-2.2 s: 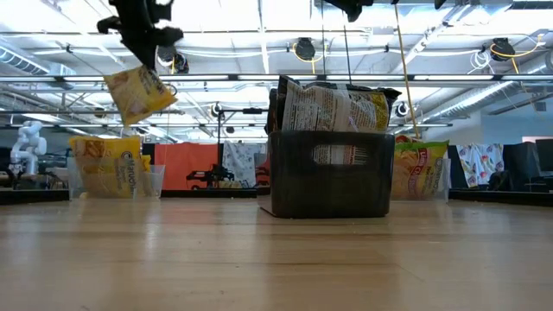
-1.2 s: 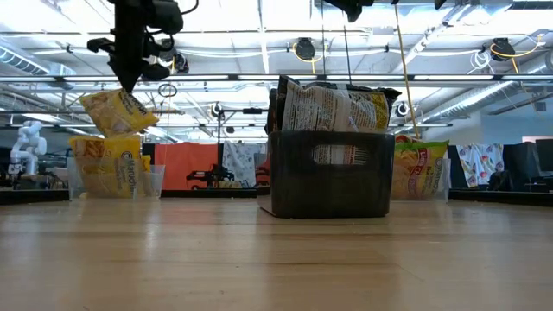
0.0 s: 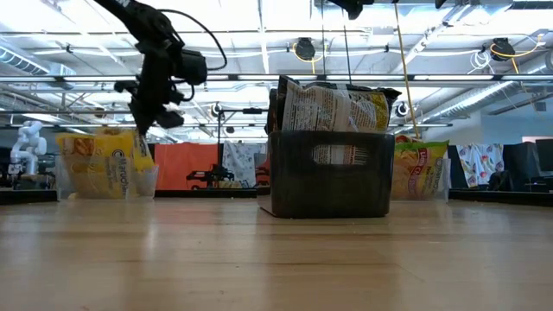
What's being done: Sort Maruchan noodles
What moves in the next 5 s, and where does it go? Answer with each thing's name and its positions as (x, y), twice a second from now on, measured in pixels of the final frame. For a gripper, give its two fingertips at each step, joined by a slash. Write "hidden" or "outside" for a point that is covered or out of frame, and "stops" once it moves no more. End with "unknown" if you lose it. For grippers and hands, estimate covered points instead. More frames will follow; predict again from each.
yellow Maruchan noodle packet: (126, 154) (136, 143) (119, 141) (112, 142) (112, 146) (115, 154) (111, 146) (103, 130) (92, 107) (82, 96) (74, 90)
robot's left gripper: (142, 134)/(142, 134) (147, 119)/(147, 119) (130, 118)/(130, 118) (123, 119)/(123, 119) (123, 129)/(123, 129) (132, 134)/(132, 134) (125, 126)/(125, 126) (114, 109)/(114, 109) (105, 84)/(105, 84) (98, 70)/(98, 70) (88, 66)/(88, 66)
robot's right gripper: outside outside outside outside outside outside (287, 4)/(286, 12) (235, 27)/(236, 34) (212, 41)/(214, 46) (190, 63)/(192, 67) (168, 77)/(171, 79)

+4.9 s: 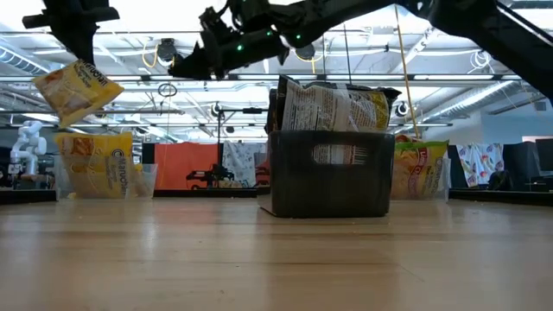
yellow Maruchan noodle packet: (76, 92) (68, 86) (67, 86) (60, 86) (56, 86) (55, 87) (55, 87) (54, 87) (43, 89) (40, 90) (54, 92)
robot's left gripper: (92, 67)/(92, 67) (84, 61)/(84, 61) (84, 61)/(84, 61) (77, 62)/(77, 62) (76, 62)/(76, 62) (75, 62)/(75, 62) (75, 62)/(75, 62) (75, 62)/(75, 62) (66, 64)/(66, 64) stops
robot's right gripper: (170, 69)/(172, 72) (162, 96)/(164, 95) (146, 41)/(150, 45) (145, 36)/(149, 40) (142, 65)/(146, 67) (143, 50)/(148, 52) (144, 44)/(148, 49) (150, 18)/(154, 22) (168, 26)/(173, 32) (153, 66)/(158, 71) (149, 113)/(154, 113)

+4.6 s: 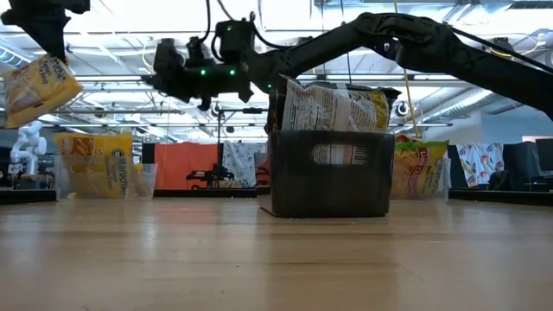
yellow Maruchan noodle packet: (41, 90) (58, 93) (75, 96) (91, 98) (105, 101) (100, 102) (99, 105) (99, 110) (98, 118) (105, 134) (109, 141)
robot's left gripper: (63, 64)/(63, 64) (64, 63)/(64, 63) (91, 66)/(91, 66) (120, 70)/(120, 70) (117, 77)/(118, 77) (112, 80)/(112, 80) (113, 83)/(113, 83) (112, 88)/(112, 89) (109, 95)/(109, 95) (117, 116)/(117, 116) (118, 118)/(118, 118)
robot's right gripper: (149, 77)/(155, 82) (153, 120)/(158, 120) (154, 126)/(158, 124) (153, 137)/(154, 134) (149, 121)/(150, 120) (149, 116)/(149, 116) (150, 98)/(150, 98) (166, 54)/(166, 54) (197, 27)/(197, 27) (220, 17)/(220, 17) (229, 26)/(229, 26)

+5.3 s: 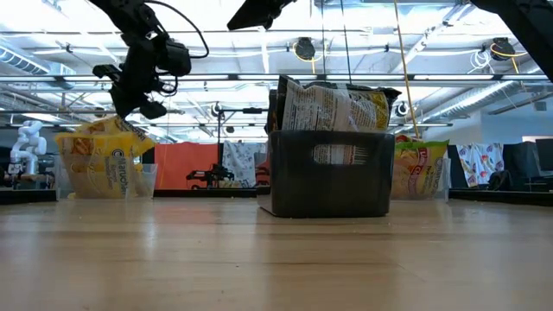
yellow Maruchan noodle packet: (113, 143) (117, 149) (104, 162) (105, 153) (91, 135) (92, 145) (100, 118) (87, 117) (87, 124) (107, 155) (112, 162)
yellow Maruchan noodle packet: (97, 166) (97, 166) (67, 158) stops
clear plastic bin: (105, 178) (105, 178) (74, 175) stops
robot's left gripper: (122, 119)/(122, 119) (126, 126)/(127, 126) (118, 142)/(118, 142) (114, 130)/(115, 130) (99, 110)/(99, 110) (100, 120)/(100, 120) (115, 93)/(115, 93) (101, 95)/(101, 95) (105, 104)/(105, 104) (109, 106)/(109, 106) (109, 106)/(110, 106)

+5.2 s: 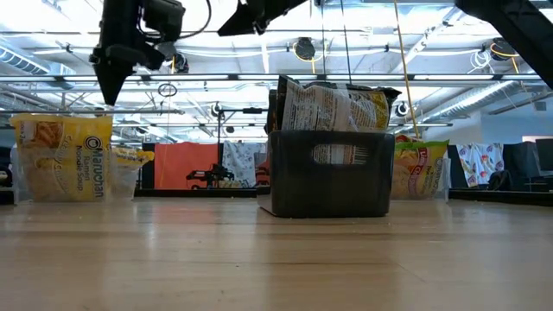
robot's left gripper: (108, 105)/(109, 105) (96, 68)/(100, 66) (82, 53)/(85, 51) (79, 53)/(82, 51) (79, 53)/(81, 51) (78, 53)/(81, 51) (75, 54)/(77, 52) (75, 53)/(77, 51) (75, 53)/(78, 50) (44, 97)/(48, 95) (37, 130)/(41, 129)
robot's right gripper: (219, 31)/(219, 31) (201, 11)/(201, 11) (170, 49)/(170, 49) (154, 84)/(154, 84) (156, 113)/(156, 113) (153, 100)/(153, 100) (156, 116)/(160, 118) (158, 147)/(162, 151) (160, 142)/(164, 146) (163, 124)/(167, 128) (166, 103)/(170, 107)

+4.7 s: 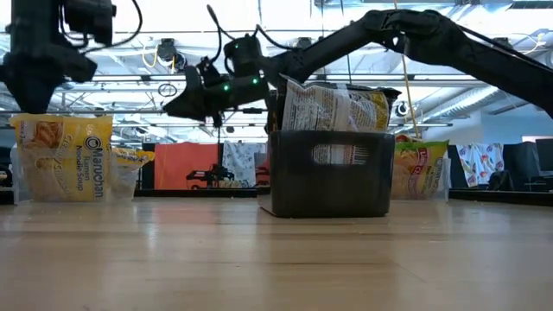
yellow Maruchan noodle packet: (112, 162) (112, 162) (128, 164) (145, 165) (159, 165) stops
yellow Maruchan noodle packet: (65, 158) (65, 158) (89, 162) (114, 166) (131, 166) stops
clear plastic bin: (74, 175) (74, 175) (94, 176) (113, 176) (128, 176) stops
robot's left gripper: (30, 121)/(35, 120) (35, 132)/(40, 132) (73, 146)/(79, 145) (109, 156)/(114, 155) (131, 153)/(136, 151) (154, 82)/(158, 79) (144, 70)/(148, 67) (144, 65)/(148, 62) (144, 63)/(147, 59) stops
robot's right gripper: (164, 110)/(168, 114) (166, 105)/(170, 110) (169, 108)/(173, 112) (178, 91)/(182, 94) (186, 100)/(190, 103) (195, 109)/(198, 112) (194, 128)/(197, 131) (194, 139)/(197, 141) (194, 150)/(197, 153) (196, 150)/(199, 152) (193, 162)/(196, 164)

